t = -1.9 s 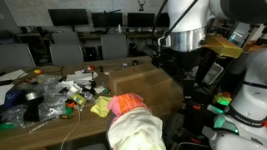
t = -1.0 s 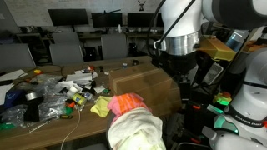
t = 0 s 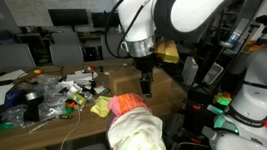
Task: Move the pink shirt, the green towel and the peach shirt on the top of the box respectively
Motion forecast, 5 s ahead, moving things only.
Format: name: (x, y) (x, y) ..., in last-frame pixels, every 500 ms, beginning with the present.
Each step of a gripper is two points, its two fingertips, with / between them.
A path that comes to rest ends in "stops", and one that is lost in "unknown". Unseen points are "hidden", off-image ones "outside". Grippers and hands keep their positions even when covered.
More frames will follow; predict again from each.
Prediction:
pink shirt: (127, 106) (127, 106) (127, 106) (127, 106) (128, 106) (128, 105) (129, 103) (130, 96) (134, 79) (140, 63) (142, 55)
gripper: (150, 81)/(149, 96) (141, 80)/(138, 94) (130, 82)/(127, 95) (125, 90)/(121, 103) (123, 94)/(119, 106) (122, 99)/(121, 104) (123, 97)/(122, 98) (123, 84)/(123, 85) (131, 61)/(130, 62) (138, 44)/(137, 44) (142, 37)/(141, 37)

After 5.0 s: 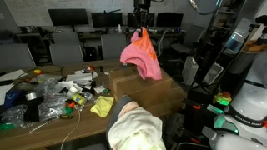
pink shirt: (142, 55) (143, 56) (135, 53) (127, 49) (126, 41) (126, 37) (126, 37) (130, 41) (137, 47) (139, 65) (139, 78)
gripper: (142, 37)/(141, 37) (144, 38)/(142, 38) (137, 33)/(135, 33) (125, 30)/(123, 30) (124, 21)/(122, 20) (127, 17)/(126, 16) (128, 20)/(126, 20) (130, 24)/(129, 24) (137, 27)/(136, 27) (145, 30)/(138, 31) (140, 36)/(126, 39)

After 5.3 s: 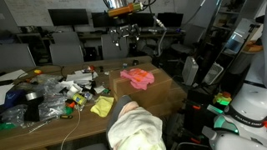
pale green towel: (136, 132) (136, 132) (136, 132) (136, 132) (136, 132) (136, 132) (136, 132) (137, 133) (137, 129) (137, 124) (137, 115)
gripper: (137, 45)/(122, 49) (142, 56)/(129, 63) (146, 70)/(136, 78) (145, 82)/(136, 91) (145, 91)/(138, 102) (142, 109)/(135, 124) (142, 125)/(135, 142) (141, 130)/(137, 140) (139, 134)/(138, 136) (138, 128)/(137, 130) (139, 102)/(137, 103)

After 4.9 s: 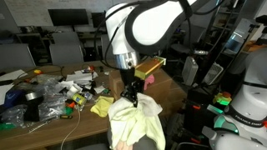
pale green towel: (136, 119) (139, 91) (141, 69) (142, 54) (140, 52) (133, 46) (134, 63) (135, 79) stops
gripper: (138, 106)/(137, 107) (142, 76)/(141, 77) (143, 52)/(142, 52) (145, 41)/(143, 41) (142, 41)/(140, 41) (135, 35)/(133, 34) (137, 31)/(135, 31) (144, 35)/(135, 35) (147, 46)/(133, 49) (153, 64)/(142, 71) (153, 85)/(146, 98)

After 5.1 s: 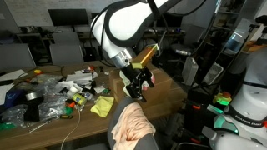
peach shirt: (131, 127) (131, 127) (131, 127) (131, 127) (132, 127) (132, 127) (132, 125) (133, 112) (137, 92) (139, 74) (139, 60)
gripper: (152, 87)/(145, 101) (140, 102)/(134, 118) (138, 107)/(130, 122) (141, 107)/(133, 121) (141, 107)/(134, 120) (138, 111)/(135, 117) (136, 112)/(135, 113) (135, 94)/(134, 95) (141, 72)/(140, 73) (142, 54)/(141, 54) (142, 37)/(141, 38)

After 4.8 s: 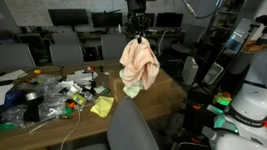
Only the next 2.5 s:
peach shirt: (140, 63) (138, 56) (136, 49) (135, 55) (135, 64) (135, 73)
gripper: (142, 43)/(141, 43) (143, 33)/(142, 32) (139, 31)/(137, 30) (132, 23)/(131, 23) (138, 22)/(132, 21) (142, 30)/(127, 30)

